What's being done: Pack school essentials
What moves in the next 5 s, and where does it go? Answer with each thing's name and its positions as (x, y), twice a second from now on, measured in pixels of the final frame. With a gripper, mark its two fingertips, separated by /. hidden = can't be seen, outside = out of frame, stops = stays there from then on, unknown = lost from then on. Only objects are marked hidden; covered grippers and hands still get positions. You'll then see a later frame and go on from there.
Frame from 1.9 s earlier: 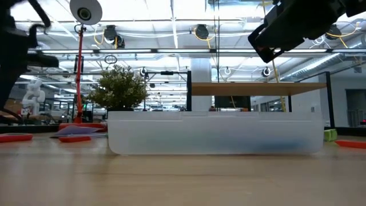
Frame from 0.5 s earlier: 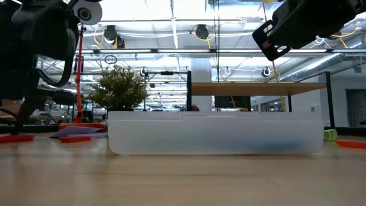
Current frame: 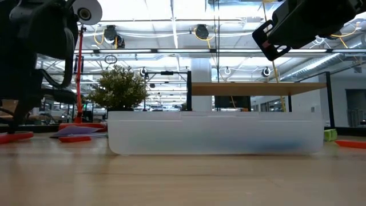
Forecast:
red-handled scissors: (11, 137) (14, 118) (64, 65) (134, 28) (175, 34) (192, 64) (189, 76) (181, 121) (177, 143) stops
robot's left gripper: (1, 140)/outside (9, 119)/outside (66, 74)/(53, 76) (148, 41)/(143, 41) (169, 37)/(170, 31) (181, 86)/(184, 80) (170, 101)/(172, 97) (163, 103)/(165, 95) (143, 55)/(143, 49) (91, 100)/(99, 100) (60, 126)/(77, 128)
robot's right gripper: (271, 42)/(271, 42) (268, 38)/(268, 38) (249, 38)/(249, 38) (230, 21)/(228, 26) outside/(273, 6) outside/(289, 3) outside/(292, 6) outside/(296, 11) (306, 38)/(296, 45) (300, 54)/(292, 58) (277, 69)/(273, 71)

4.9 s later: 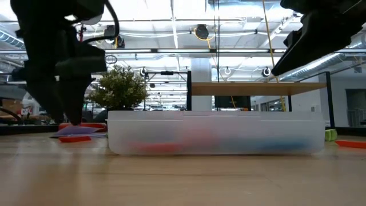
red eraser: (75, 139) (75, 139) (77, 139) (90, 122) (116, 78) (156, 27) (195, 66) (201, 97) hidden hidden hidden
robot's left gripper: (63, 123)/(78, 125) (70, 130)/(89, 130) (72, 140)/(90, 143) (78, 141)/(85, 142) (90, 125)/(95, 124) (159, 26)/(161, 19) (199, 69)/(202, 67) (197, 101)/(199, 101) (196, 100)/(203, 102) (195, 97)/(203, 100) (191, 74)/(199, 72)
robot's right gripper: (279, 69)/(274, 71) (288, 64)/(283, 68) (349, 57)/(335, 68) (363, 54)/(346, 66) outside/(355, 65) outside/(356, 68) outside outside outside outside outside/(358, 147)

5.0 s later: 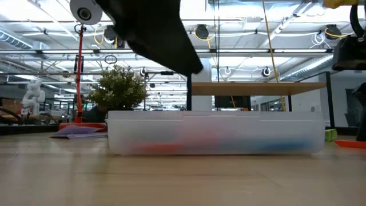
orange highlighter: (355, 144) (354, 141) (350, 123) (300, 90) (288, 99) (285, 119) (283, 134) stops
robot's left gripper: (191, 74)/(199, 72) (172, 51)/(177, 46) (113, 81)/(113, 84) (104, 81)/(105, 83) (97, 80)/(98, 81) (70, 59)/(64, 59) (26, 64)/(7, 58) outside outside outside outside
robot's right gripper: outside/(358, 147) outside outside (296, 63)/(291, 70) (274, 91)/(268, 95) (280, 84)/(264, 94) (310, 27)/(282, 48) (313, 19)/(284, 42) (313, 21)/(285, 44) stops

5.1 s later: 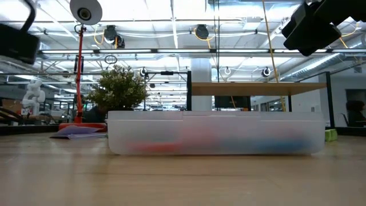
orange-red eraser: hidden (104, 43) (180, 57) (197, 107) hidden hidden hidden hidden hidden hidden hidden
robot's left gripper: outside (105, 51)/(104, 43) (180, 60)/(181, 55) (195, 109)/(197, 109) (193, 116)/(197, 116) (147, 74)/(149, 73) (123, 99)/(119, 102) (115, 119)/(120, 123) (108, 126)/(119, 128) (110, 139)/(123, 142) (112, 118)/(123, 118)
robot's right gripper: (315, 24)/(288, 47) (338, 21)/(304, 49) (343, 40)/(311, 61) (339, 46)/(311, 65) (334, 46)/(308, 63) (337, 43)/(310, 62) (348, 49)/(317, 66) (340, 63)/(315, 74) (329, 59)/(307, 70) (330, 65)/(307, 75) (330, 65)/(307, 75)

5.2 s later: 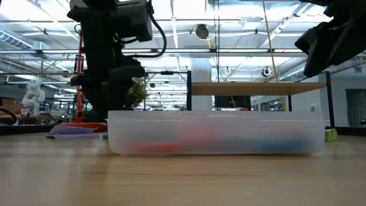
green eraser: (113, 136) (113, 136) (113, 136) hidden hidden hidden hidden hidden (179, 64) (211, 54) hidden
robot's left gripper: (106, 119)/(119, 120) (105, 131)/(113, 132) (107, 137)/(119, 138) (117, 134)/(124, 137) (126, 134)/(122, 138) (126, 139)/(122, 141) (126, 138)/(123, 139) (107, 116)/(106, 117) (174, 56)/(173, 51) (229, 74)/(232, 70) (231, 111)/(235, 109)
robot's right gripper: (329, 64)/(307, 74) (329, 64)/(307, 74) (329, 64)/(307, 74) (330, 64)/(307, 74) (323, 65)/(302, 75) (323, 65)/(302, 75) (323, 65)/(302, 74) (323, 65)/(302, 75) (342, 68)/(318, 79) (340, 49)/(320, 62) (337, 53)/(320, 64)

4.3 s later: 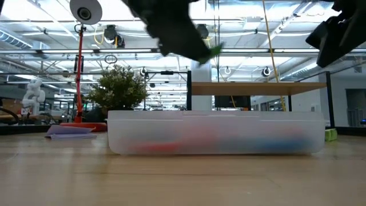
purple sticky notes: (70, 132) (70, 132) (70, 132) (70, 132) (70, 132) (70, 132) (70, 132) (70, 132) (73, 125) (98, 86) (138, 16)
robot's left gripper: (207, 59)/(208, 55) (236, 106)/(240, 104) (226, 112)/(234, 107) (143, 61)/(143, 62) (81, 91)/(75, 100) (72, 116)/(60, 128) (66, 119)/(55, 129) (63, 124)/(57, 131) (61, 120)/(61, 120) (92, 59)/(92, 59) outside
robot's right gripper: (343, 50)/(321, 64) (340, 53)/(322, 64) (328, 55)/(313, 64) (326, 53)/(310, 63) (320, 47)/(304, 57) stops

